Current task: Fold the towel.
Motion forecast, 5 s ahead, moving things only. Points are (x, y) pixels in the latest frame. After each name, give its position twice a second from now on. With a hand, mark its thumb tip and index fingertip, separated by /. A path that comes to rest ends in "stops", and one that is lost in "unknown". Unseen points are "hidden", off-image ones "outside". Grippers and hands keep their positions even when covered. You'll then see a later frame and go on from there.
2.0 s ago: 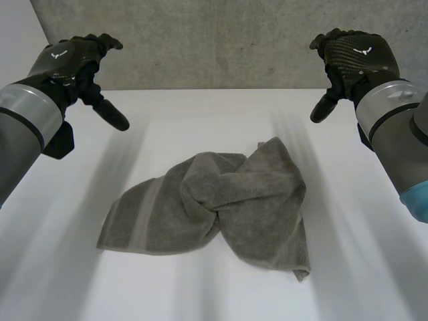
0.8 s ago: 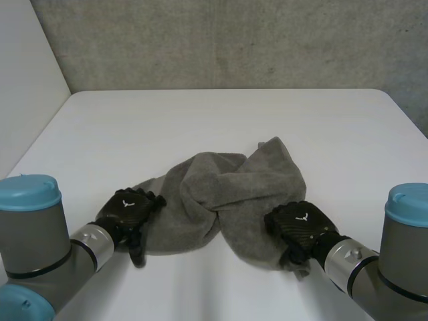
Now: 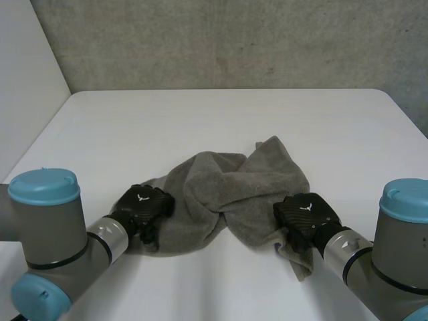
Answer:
gray towel: (217, 205) (218, 203) (218, 191) (226, 190) (231, 189) (229, 188) (217, 153) (204, 10) (209, 154) (217, 160) (216, 160)
left hand: (153, 248)/(169, 213) (153, 245)/(170, 221) (138, 186)/(141, 175) (140, 198)/(149, 167) (133, 212)/(146, 157) (129, 206)/(142, 166) (126, 159)/(133, 143) outside (123, 160)/(125, 146) (121, 161)/(122, 147) (121, 154)/(120, 141)
right hand: (292, 244)/(279, 223) (292, 244)/(279, 223) (315, 181)/(306, 167) (308, 192)/(301, 178) (315, 193)/(310, 177) (317, 195)/(310, 177) (330, 179)/(316, 165) outside (292, 165)/(274, 152) (320, 195)/(284, 161) (306, 221)/(288, 175)

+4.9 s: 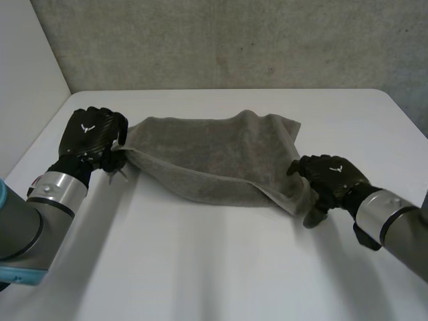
gray towel: (217, 160) (215, 157) (215, 154) (216, 157) (221, 167) (224, 172) (224, 171) (229, 168) (237, 165) (238, 163) (228, 160)
left hand: (122, 156)/(121, 144) (117, 145)/(116, 131) (106, 139)/(104, 129) (105, 141)/(103, 131) (101, 145)/(100, 136) (100, 149)/(98, 140) (101, 152)/(100, 144) (104, 145)/(105, 134) (109, 129)/(112, 116) (104, 122)/(107, 108) (83, 125)/(85, 112)
right hand: (308, 224)/(289, 173) (295, 207)/(284, 183) (317, 189)/(312, 170) (318, 197)/(313, 182) (322, 199)/(314, 187) (329, 207)/(319, 195) (347, 203)/(337, 189) (355, 178)/(345, 164) (356, 141)/(344, 129) (359, 119)/(347, 108) (367, 118)/(356, 107)

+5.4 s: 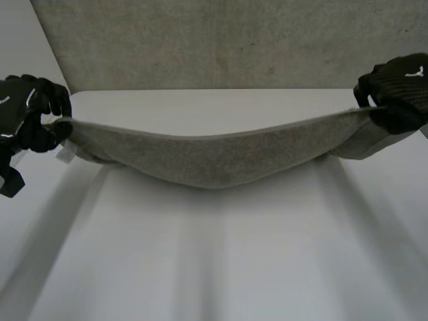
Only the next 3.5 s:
gray towel: (219, 157) (222, 162) (225, 167) (226, 169) (231, 169) (243, 171) (251, 175) (250, 174)
left hand: (67, 128)/(67, 116) (87, 140)/(90, 110) (108, 152)/(114, 104) (108, 164)/(112, 101) (102, 173)/(102, 102) (104, 177)/(104, 107) (106, 178)/(105, 107) (112, 180)/(112, 110)
right hand: (374, 116)/(364, 106) (355, 116)/(342, 89) (337, 115)/(320, 73) (336, 157)/(317, 107) (353, 189)/(337, 153) (312, 173)/(303, 157) (217, 171)/(206, 152) (291, 177)/(280, 157)

